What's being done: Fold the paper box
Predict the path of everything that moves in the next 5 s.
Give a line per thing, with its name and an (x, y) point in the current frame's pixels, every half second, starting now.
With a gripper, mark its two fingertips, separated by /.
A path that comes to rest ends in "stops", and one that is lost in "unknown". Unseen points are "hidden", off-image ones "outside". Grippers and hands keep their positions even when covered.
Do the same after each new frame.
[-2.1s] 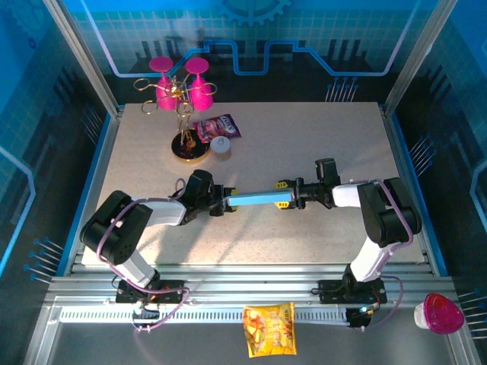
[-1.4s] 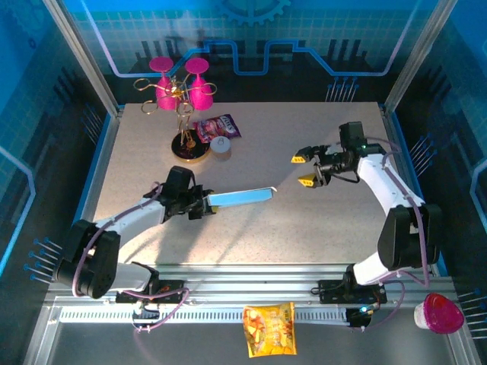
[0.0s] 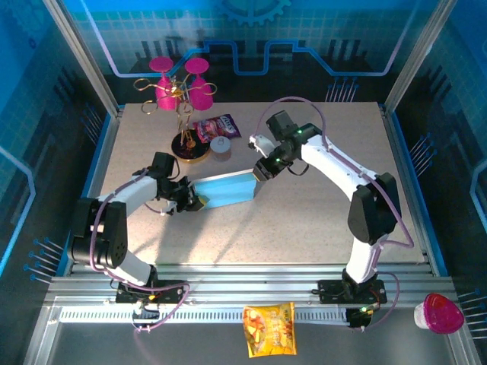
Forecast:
robot's left gripper: (205, 204)/(203, 197) (204, 204)/(203, 197) (204, 204)/(203, 197) (204, 204)/(203, 197) (204, 204)/(202, 197) (204, 204)/(202, 197) (201, 207)/(198, 196) (196, 208)/(192, 190) (167, 194)/(170, 179) (177, 180)/(182, 179) (182, 186)/(190, 187)
robot's right gripper: (257, 177)/(262, 172) (256, 173)/(260, 169) (255, 173)/(257, 172) (255, 173)/(255, 173) (255, 173)/(255, 173) (254, 173)/(254, 173) (253, 175)/(253, 175) stops

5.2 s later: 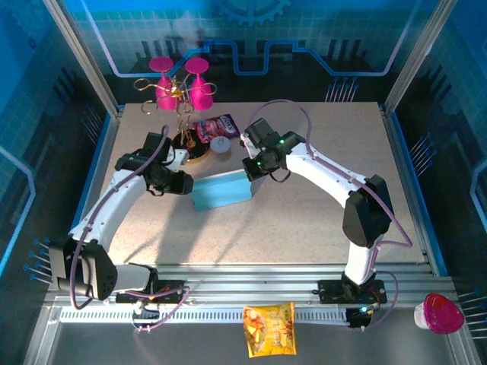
light blue paper box: (221, 190) (221, 190) (221, 189) (222, 189) (223, 190) (225, 195) (227, 196) (228, 196) (230, 195) (231, 197) (232, 199)
robot's left gripper: (181, 187)/(190, 188) (184, 183)/(191, 184) (187, 181)/(189, 181) (188, 181)/(189, 181) (191, 182)/(191, 182) (193, 187)/(193, 187) (194, 187)/(194, 187) (197, 181)/(197, 181) (199, 183)/(199, 183) (199, 188)/(200, 188) (200, 193)/(200, 193)
robot's right gripper: (250, 173)/(250, 173) (250, 173)/(250, 173) (250, 173)/(250, 173) (250, 173)/(251, 173) (252, 172)/(252, 172) (252, 173)/(253, 172) (253, 174)/(253, 174) (256, 174)/(256, 174) (259, 175)/(259, 174) (260, 178)/(260, 178) (261, 181)/(261, 181)

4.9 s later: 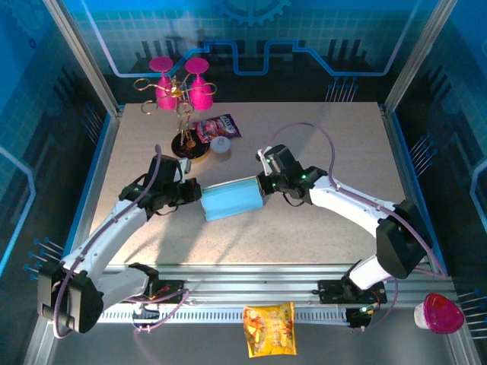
robot's left gripper: (200, 192)/(200, 192) (199, 195)/(199, 195) (199, 198)/(199, 198) (199, 199)/(199, 199) (200, 200)/(200, 200) (201, 202)/(201, 202) (201, 202)/(202, 202) (202, 202)/(202, 202) (190, 201)/(205, 199) (197, 210)/(201, 195) (204, 207)/(205, 196)
robot's right gripper: (261, 180)/(261, 180) (260, 182)/(260, 182) (260, 184)/(260, 184) (259, 189)/(266, 186) (259, 184)/(274, 184) (259, 172)/(269, 187) (258, 174)/(265, 190) stops

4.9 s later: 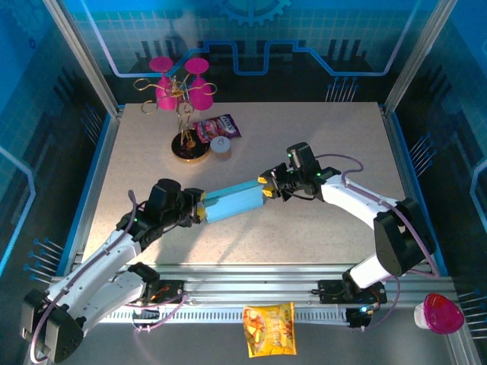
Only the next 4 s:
light blue paper box: (234, 201) (237, 204) (241, 207) (245, 211) (247, 215) (249, 219) stops
robot's left gripper: (204, 208)/(205, 196) (203, 202)/(203, 199) (204, 202)/(204, 201) (203, 232)/(206, 221) (184, 228)/(194, 203) (142, 207)/(170, 198) (149, 192)/(174, 185) (154, 173)/(179, 170) (157, 172)/(182, 171)
robot's right gripper: (260, 182)/(263, 189) (261, 184)/(264, 189) (265, 188)/(266, 191) (279, 199)/(286, 206) (299, 194)/(321, 207) (319, 207)/(347, 205) (317, 177)/(342, 174) (318, 169)/(344, 167) (319, 169)/(346, 168)

